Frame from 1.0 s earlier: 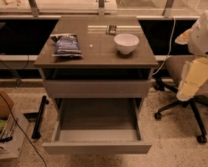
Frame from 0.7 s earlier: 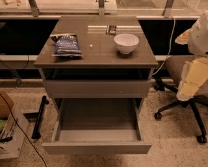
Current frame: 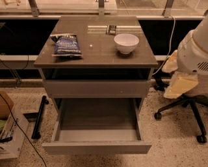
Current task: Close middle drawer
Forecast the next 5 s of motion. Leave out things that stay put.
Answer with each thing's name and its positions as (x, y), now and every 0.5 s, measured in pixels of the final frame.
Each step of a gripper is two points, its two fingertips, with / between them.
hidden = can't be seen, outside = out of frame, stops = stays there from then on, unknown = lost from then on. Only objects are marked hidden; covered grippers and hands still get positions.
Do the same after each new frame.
grey wooden drawer: (98, 125) (98, 125) (98, 125) (98, 125) (98, 125) (98, 125) (98, 125) (98, 125) (98, 125) (98, 124) (98, 120)
robot gripper with yellow fingers: (163, 69)/(166, 96) (159, 84)/(161, 102) (154, 98)/(156, 108) (148, 110)/(150, 114) (140, 117)/(142, 122) (137, 128)/(139, 133) (135, 135)/(137, 140) (135, 139)/(137, 143) (135, 142)/(137, 146) (135, 144)/(137, 148) (135, 145)/(136, 148)

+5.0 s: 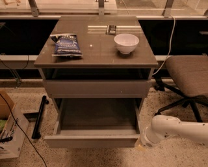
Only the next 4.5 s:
grey wooden drawer: (98, 120) (98, 119) (98, 115) (98, 112) (98, 106) (98, 101) (98, 100) (98, 100) (98, 100) (98, 96)
robot gripper with yellow fingers: (135, 145)/(136, 148) (134, 143)/(135, 146) (131, 140)/(132, 144) (127, 132)/(128, 135) (123, 123)/(124, 126) (123, 119)/(124, 122) (122, 117)/(123, 120) (121, 115)/(122, 119) (122, 114)/(120, 123) (124, 108)/(120, 131)

